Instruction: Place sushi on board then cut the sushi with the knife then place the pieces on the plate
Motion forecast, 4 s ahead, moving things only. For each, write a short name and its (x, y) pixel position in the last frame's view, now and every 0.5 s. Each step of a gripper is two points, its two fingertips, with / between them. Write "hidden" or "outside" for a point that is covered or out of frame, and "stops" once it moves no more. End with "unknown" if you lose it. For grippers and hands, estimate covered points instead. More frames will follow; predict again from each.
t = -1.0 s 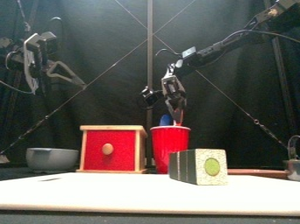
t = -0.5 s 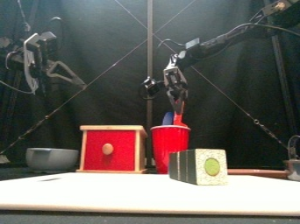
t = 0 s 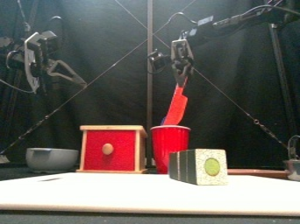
red plastic knife: (177, 103) (187, 79) (182, 75) (178, 75) (180, 89) (177, 95) (174, 97) stops
robot's left gripper: (83, 86)/(83, 85) (87, 75)/(87, 74) (89, 70)/(89, 70) (94, 51)/(94, 50) (110, 61)/(109, 53) (122, 84)/(120, 70) (135, 105)/(134, 93) (146, 109)/(146, 97) (146, 114)/(146, 103)
robot's right gripper: (178, 86)/(179, 87) (194, 57)/(194, 59) (197, 34)/(197, 36) (205, 56)/(204, 58) (211, 68)/(211, 70) (210, 76)/(209, 77) stops

